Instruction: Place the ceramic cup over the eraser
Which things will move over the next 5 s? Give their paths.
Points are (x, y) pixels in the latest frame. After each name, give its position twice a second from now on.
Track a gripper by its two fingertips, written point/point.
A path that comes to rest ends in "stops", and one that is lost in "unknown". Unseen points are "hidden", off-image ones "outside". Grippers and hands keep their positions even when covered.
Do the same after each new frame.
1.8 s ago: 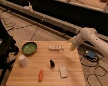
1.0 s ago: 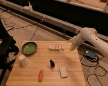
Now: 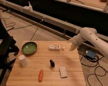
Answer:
robot's right gripper: (70, 51)/(68, 43) (70, 51)/(68, 42) (64, 51)/(61, 43) (53, 52)/(49, 44) (40, 58)/(35, 50) (40, 58)/(35, 50) (36, 57)/(31, 49) (29, 60)/(23, 53) (22, 61)/(16, 54) (21, 62)/(15, 55) (22, 63)/(17, 56)

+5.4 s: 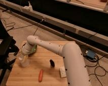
white cup: (24, 61) (24, 61) (24, 61) (24, 61) (25, 60) (27, 59) (30, 58) (35, 56) (42, 54) (47, 55) (51, 57)
robot's right gripper: (23, 63)/(18, 56) (24, 63)/(19, 56) (24, 62)/(21, 58) (22, 60)/(22, 59) (22, 59)/(22, 58) (24, 57)/(24, 57) (29, 55)/(28, 55) (34, 54)/(34, 53) (40, 52)/(40, 51) (47, 51)/(47, 51) (51, 54)/(51, 53)

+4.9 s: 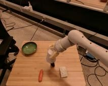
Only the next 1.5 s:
white cup: (51, 56) (51, 58) (51, 59) (51, 60)
robot's right gripper: (50, 53)/(50, 52) (51, 55)/(51, 54) (51, 55)/(51, 55) (52, 59)/(52, 52)

